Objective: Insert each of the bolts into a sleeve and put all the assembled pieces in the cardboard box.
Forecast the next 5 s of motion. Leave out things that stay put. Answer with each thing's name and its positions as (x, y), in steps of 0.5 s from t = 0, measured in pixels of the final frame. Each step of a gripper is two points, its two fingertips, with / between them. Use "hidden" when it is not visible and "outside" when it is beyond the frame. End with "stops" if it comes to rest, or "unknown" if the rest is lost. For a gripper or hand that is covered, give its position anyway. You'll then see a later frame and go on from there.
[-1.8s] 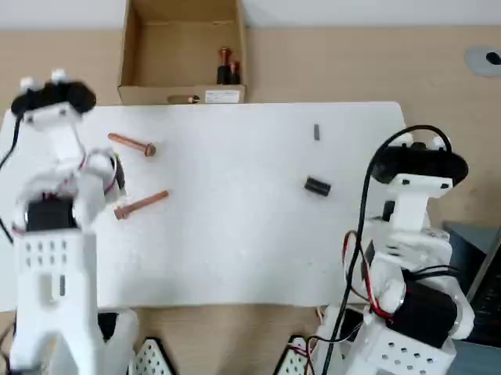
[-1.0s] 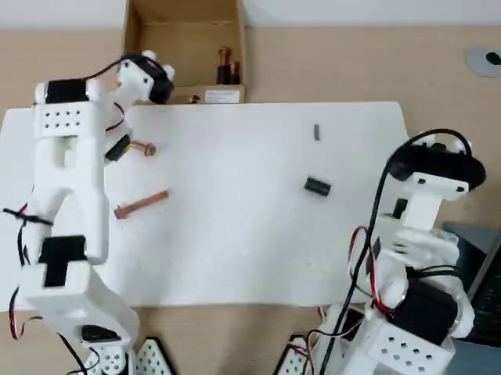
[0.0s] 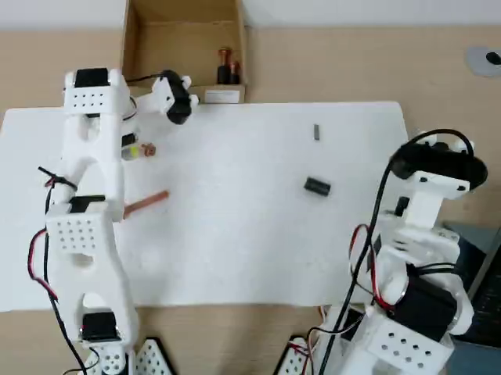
copper bolt: (132, 145) (135, 144) hidden hidden (160, 123) (164, 178) (163, 204) (154, 206) (152, 186) (168, 176) (193, 186)
black sleeve: hidden hidden hidden hidden hidden hidden hidden hidden hidden (236, 210) (225, 215)
left gripper: (135, 152)/(127, 136) (144, 150)/(137, 137) (148, 145)/(142, 138) (153, 122)/(145, 119) (163, 113)/(154, 111) (174, 160)/(164, 157) (172, 186)/(160, 185) (154, 187)/(141, 190) (147, 168)/(134, 172) (162, 159)/(148, 164) (187, 167)/(173, 171)
right gripper: (395, 210)/(411, 213) (396, 209)/(412, 212) (396, 209)/(412, 212) (398, 207)/(414, 210) (394, 208)/(410, 210) (375, 207)/(391, 209) (358, 215)/(375, 215) (316, 205)/(332, 201) (267, 209)/(283, 200) (230, 217)/(245, 205) (218, 223)/(233, 209)

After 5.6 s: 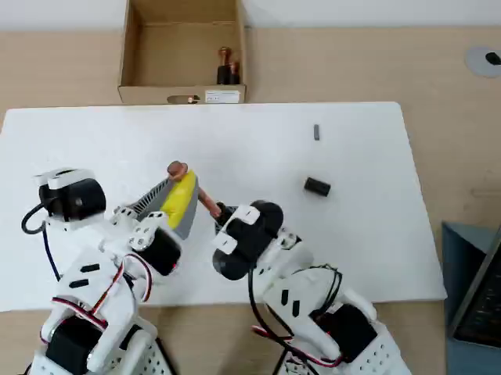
copper bolt: (196, 191) (198, 189) (206, 199) (216, 216) (222, 217) (231, 222) (238, 219) hidden hidden hidden hidden
left gripper: (191, 171)/(177, 174) (193, 169)/(179, 173) (201, 182)/(187, 186) (212, 202)/(197, 205) (212, 200)/(195, 202) (189, 194)/(167, 196) (140, 191)/(135, 192) (126, 215)/(120, 216) (120, 227)/(114, 228) stops
right gripper: (218, 223)/(233, 209) (217, 223)/(231, 210) (217, 223)/(231, 210) (216, 226)/(230, 212) (217, 224)/(231, 210) (219, 223)/(233, 209) (232, 208)/(247, 196) (265, 153)/(281, 144) (260, 79)/(275, 73) (236, 43)/(250, 36) (217, 40)/(230, 31)

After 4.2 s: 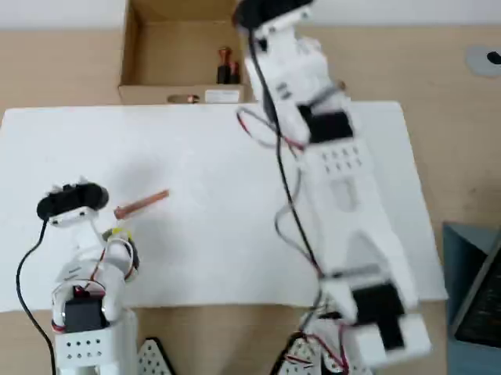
right gripper: (247, 45)/(262, 39) (228, 42)/(242, 34) (209, 38)/(222, 29) (201, 39)/(216, 27) (213, 47)/(231, 31) (233, 58)/(248, 43) (276, 64)/(289, 50) (311, 113)/(323, 97) (320, 154)/(330, 137) (319, 170)/(328, 153) (318, 186)/(326, 169)

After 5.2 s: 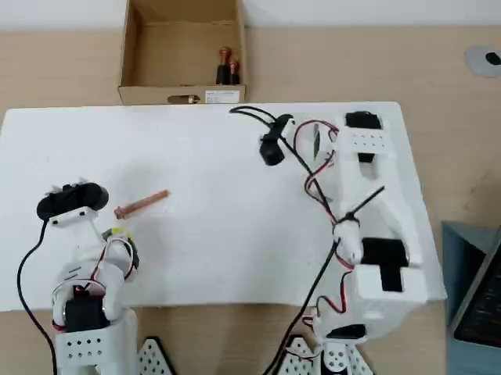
left gripper: (120, 229)/(114, 230) (120, 229)/(114, 230) (120, 229)/(114, 230) (120, 229)/(114, 230) (119, 227)/(113, 227) (109, 209)/(102, 209) (99, 195)/(95, 188) (113, 203)/(112, 193) (135, 206)/(137, 193) (133, 214)/(141, 196) (130, 215)/(137, 197)
right gripper: (318, 193)/(325, 176) (314, 181)/(321, 166) (311, 170)/(317, 155) (311, 151)/(319, 138) (332, 169)/(344, 158) (351, 207)/(364, 199) (371, 200)/(386, 195) (376, 199)/(391, 196) stops

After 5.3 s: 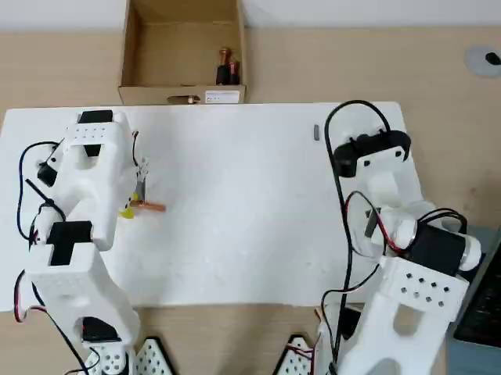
copper bolt: (139, 205) (140, 205) (140, 203) (145, 189) (150, 175) (150, 169) (147, 175) (158, 177) (173, 183) (187, 191) (191, 195)
black sleeve: hidden hidden hidden hidden hidden (365, 191) (313, 189) (253, 204) (235, 211) (227, 215) (222, 220)
left gripper: (128, 215)/(135, 198) (128, 214)/(135, 198) (132, 206)/(136, 198) (141, 189)/(140, 184) (150, 171)/(145, 171) (155, 160)/(144, 164) (152, 165)/(139, 170) (165, 170)/(150, 174) (179, 177)/(163, 180) (193, 185)/(177, 187) (196, 188)/(181, 191)
right gripper: (376, 199)/(391, 196) (376, 199)/(391, 196) (376, 199)/(391, 196) (374, 196)/(390, 193) (373, 192)/(389, 191) (357, 194)/(374, 193) (305, 194)/(323, 189) (245, 211)/(262, 202) (227, 219)/(243, 207) (220, 223)/(235, 209) (215, 227)/(230, 212)

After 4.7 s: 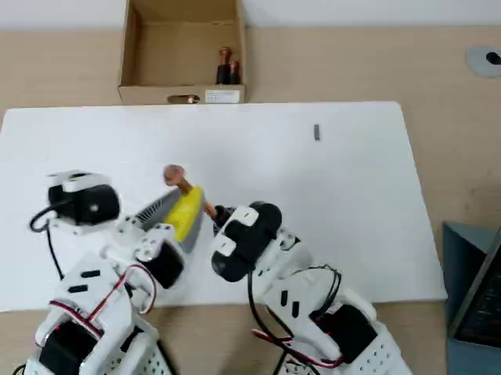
copper bolt: (193, 194) (190, 196) (190, 199) (199, 206) (211, 220) (219, 227) (226, 226) (252, 208) (293, 170) (285, 109) hidden
black sleeve: (224, 217) (220, 221) (218, 224) (219, 224) (218, 225) hidden hidden (248, 202) (291, 176) hidden hidden
left gripper: (198, 187)/(182, 190) (195, 189)/(179, 191) (195, 191)/(179, 194) (204, 200)/(188, 202) (215, 213)/(196, 213) (225, 213)/(193, 210) (199, 209)/(167, 207) (122, 195)/(117, 196) (120, 206)/(113, 207) (134, 208)/(128, 209) (134, 208)/(128, 209)
right gripper: (217, 224)/(232, 210) (214, 228)/(228, 214) (212, 231)/(226, 216) (212, 231)/(227, 216) (211, 232)/(226, 216) (212, 232)/(227, 216) (216, 229)/(231, 214) (240, 209)/(257, 197) (280, 170)/(299, 162) (272, 112)/(290, 105) (236, 61)/(251, 52)

